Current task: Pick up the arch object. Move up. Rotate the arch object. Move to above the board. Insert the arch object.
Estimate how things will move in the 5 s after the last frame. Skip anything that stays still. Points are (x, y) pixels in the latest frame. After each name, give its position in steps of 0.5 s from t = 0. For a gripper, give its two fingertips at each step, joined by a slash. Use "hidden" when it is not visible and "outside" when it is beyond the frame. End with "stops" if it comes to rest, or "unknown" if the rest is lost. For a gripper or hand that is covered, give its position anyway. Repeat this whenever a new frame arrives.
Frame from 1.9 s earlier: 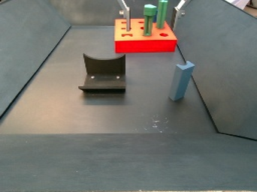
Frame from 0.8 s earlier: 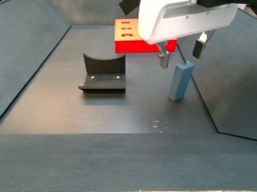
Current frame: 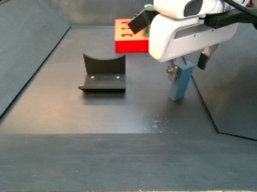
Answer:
blue arch block: (182, 81) (184, 80) (185, 80) (185, 76) (181, 56) (174, 31) (168, 11) (168, 12) (168, 12) stops
gripper: (174, 79)/(199, 69) (181, 76)/(192, 71) (181, 76)/(192, 71) (181, 74)/(192, 70) (181, 51)/(193, 47) (163, 17)/(175, 15) outside outside outside outside outside

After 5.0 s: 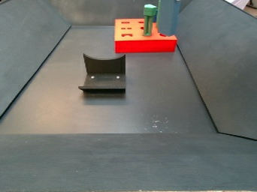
blue arch block: (169, 14) (170, 14) (170, 14) (170, 14) (170, 14) (169, 14) (168, 14) (167, 21) (165, 36) (161, 56) (159, 65)
gripper: outside outside outside outside outside outside outside (177, 1)/(160, 1) (172, 27)/(157, 27) (168, 47)/(154, 47) (166, 57)/(153, 57)

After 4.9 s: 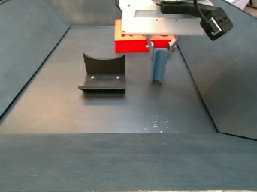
gripper: (166, 57)/(153, 57) (171, 57)/(147, 58) (176, 44)/(145, 44) (178, 37)/(148, 39) (174, 35)/(150, 41) (170, 33)/(155, 43) (165, 32)/(161, 45) (160, 32)/(167, 45) (155, 32)/(172, 45) (151, 33)/(176, 43) (148, 35)/(179, 41)

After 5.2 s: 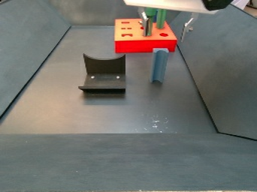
blue arch block: (159, 65) (159, 65) (159, 65) (160, 65) (164, 58) (171, 39) (179, 19) hidden hidden hidden hidden
gripper: (147, 36)/(179, 40) (147, 38)/(179, 39) (147, 50)/(177, 50) (146, 63)/(174, 63) (156, 57)/(169, 57) (162, 39)/(177, 39) (169, 17)/(184, 18) outside outside outside outside

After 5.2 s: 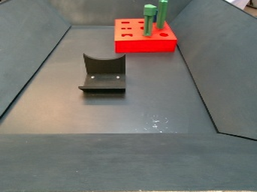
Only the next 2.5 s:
blue arch block: hidden hidden (128, 12) (128, 16) (128, 21) (127, 29)
gripper: outside outside (122, 6)/(133, 5) (125, 19)/(135, 18) (123, 20)/(133, 19) (122, 27)/(131, 26)

